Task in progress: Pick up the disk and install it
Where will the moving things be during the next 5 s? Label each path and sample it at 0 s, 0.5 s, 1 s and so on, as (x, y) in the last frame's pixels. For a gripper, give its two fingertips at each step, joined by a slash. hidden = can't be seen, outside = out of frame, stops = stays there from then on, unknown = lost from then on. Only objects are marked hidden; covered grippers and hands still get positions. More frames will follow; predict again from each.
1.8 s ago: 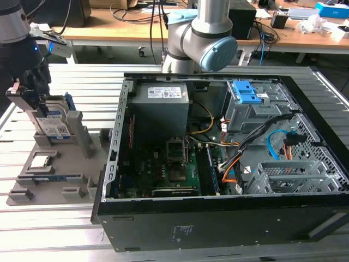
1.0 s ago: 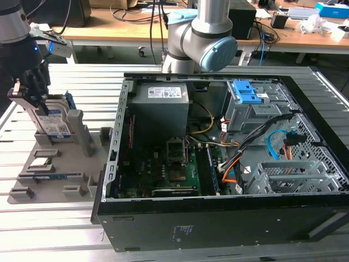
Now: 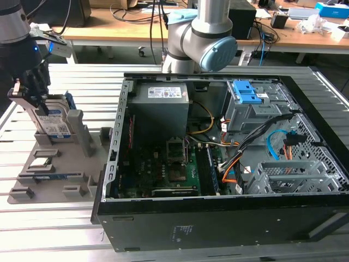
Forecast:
hard disk in blue caddy: (53, 118) (53, 118) (52, 116) (51, 113) (50, 111) (49, 109) (46, 106) (42, 104) (40, 100) (38, 97) (36, 93)
gripper: (54, 117)/(52, 125) (54, 117)/(52, 125) (53, 115)/(50, 122) (52, 112)/(49, 120) (51, 110)/(48, 118) (49, 108)/(46, 116) (48, 105)/(45, 113) (46, 101)/(43, 109) (44, 97)/(40, 105) (42, 95)/(39, 102) (40, 91)/(37, 98)

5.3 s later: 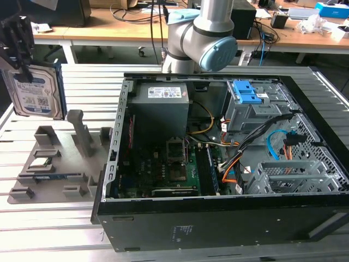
hard disk in blue caddy: (35, 91) (34, 87) (33, 83) (31, 79) (28, 70) (26, 64) (25, 61) (23, 54) (21, 48) (18, 40) (15, 33)
gripper: (39, 87)/(35, 95) (37, 84)/(33, 92) (35, 81)/(31, 89) (33, 76)/(28, 84) (29, 68)/(24, 76) (25, 61)/(20, 69) (24, 58)/(19, 66) (22, 52)/(17, 60) (19, 45)/(13, 52) (15, 38)/(10, 45) (11, 29)/(5, 36)

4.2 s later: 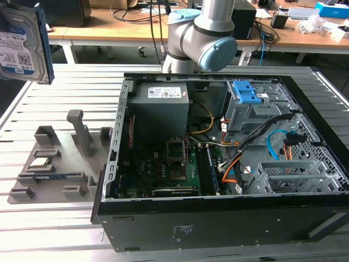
hard disk in blue caddy: (20, 45) (17, 38) (14, 30) (11, 23) (8, 16) (12, 15) (19, 14) (25, 14) (35, 14) (48, 14) (61, 15)
gripper: (17, 42)/(12, 49) (13, 33)/(7, 40) (9, 25)/(3, 32) (5, 18)/outside (1, 9)/outside (0, 8)/outside (5, 8)/outside (15, 8)/(9, 14) (37, 7)/(32, 13) (47, 7)/(43, 13) (59, 6)/(55, 13)

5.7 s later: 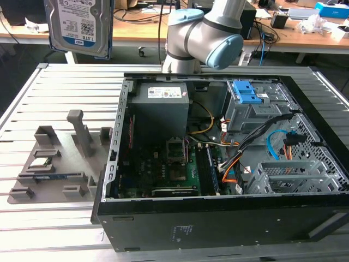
hard disk in blue caddy: (79, 15) (92, 15) (106, 15) (121, 15) (135, 15) (147, 15) (162, 15) (172, 15) (184, 16) (197, 16) (208, 16)
gripper: (81, 6)/(79, 12) (94, 5)/(92, 11) (106, 5)/(105, 11) (123, 5)/(123, 11) (135, 4)/(135, 10) (148, 4)/(148, 10) (162, 4)/(163, 9) (172, 3)/(174, 9) (185, 3)/(186, 9) (195, 3)/(198, 9) (205, 3)/(208, 8)

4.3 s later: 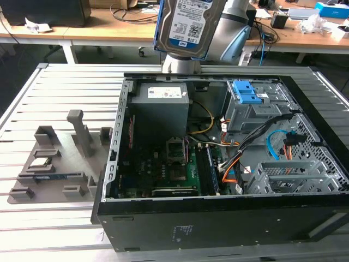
hard disk in blue caddy: (192, 16) (203, 16) (215, 16) (226, 16) (237, 17) (248, 17) (260, 17) (274, 18) (284, 18) (292, 18) (298, 18)
gripper: (190, 3)/(192, 9) (202, 3)/(204, 8) (212, 2)/(215, 8) (223, 2)/(226, 8) (238, 2)/(242, 8) (248, 2)/(253, 7) (257, 2)/(262, 7) (268, 1)/(274, 7) (280, 1)/(286, 7) (287, 1)/(294, 6) (295, 1)/(302, 6)

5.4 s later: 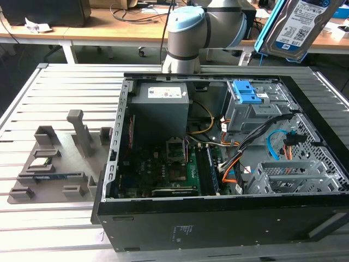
hard disk in blue caddy: (303, 19) (304, 20) (306, 22) (307, 24) (309, 27) (310, 29) (311, 31) (311, 32) (312, 35) (313, 37) (314, 39)
gripper: (299, 1)/(306, 6) (300, 1)/(307, 6) (302, 3)/(309, 8) (304, 5)/(311, 10) (306, 7)/(314, 13) (307, 8)/(315, 14) (308, 9)/(315, 15) (309, 11)/(317, 17) (310, 12)/(318, 19) (311, 14)/(319, 20) (313, 15)/(320, 22)

